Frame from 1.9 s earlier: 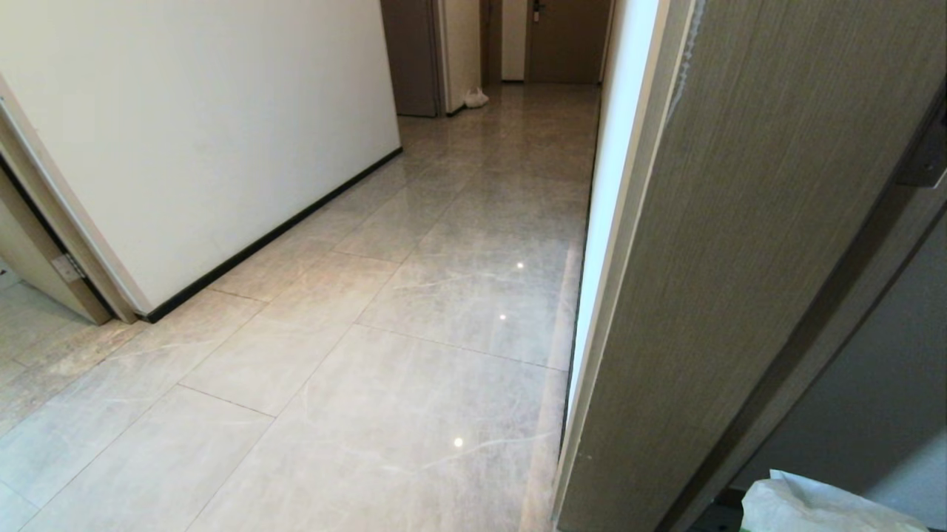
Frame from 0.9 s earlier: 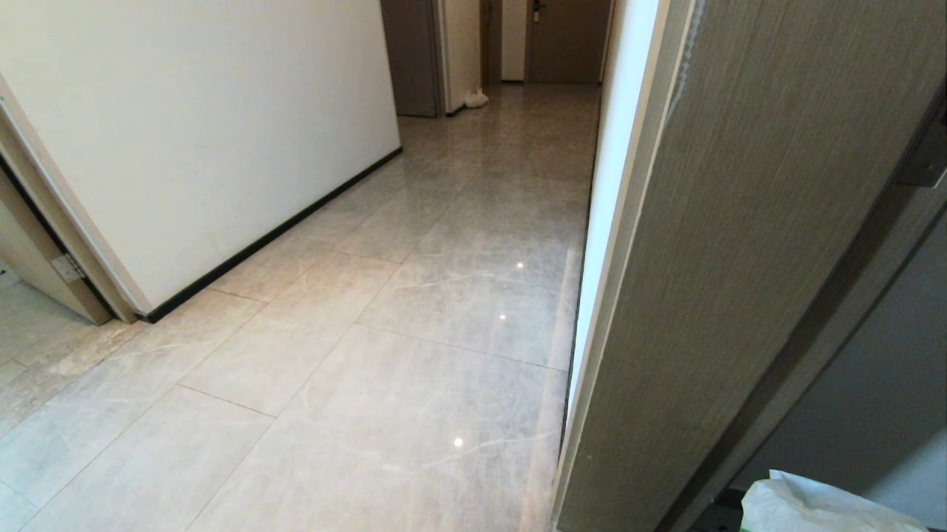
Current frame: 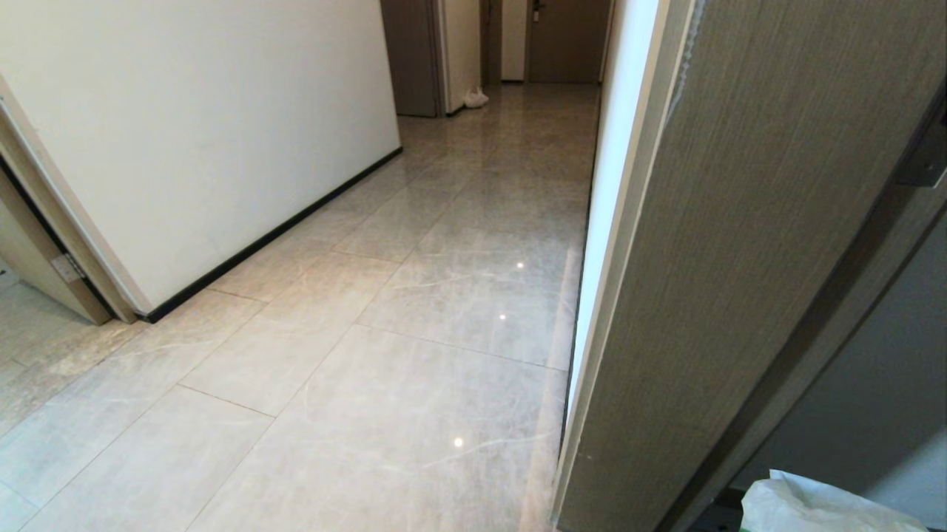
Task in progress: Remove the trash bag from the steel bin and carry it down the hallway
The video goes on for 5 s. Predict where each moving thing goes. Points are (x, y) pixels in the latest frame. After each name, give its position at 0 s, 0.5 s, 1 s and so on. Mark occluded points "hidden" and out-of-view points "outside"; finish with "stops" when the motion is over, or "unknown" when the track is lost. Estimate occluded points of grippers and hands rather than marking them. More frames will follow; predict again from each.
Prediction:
white plastic trash bag: (818, 508) (818, 508) (818, 508) (831, 511) (845, 521) (845, 520) (839, 516) (829, 512) stops

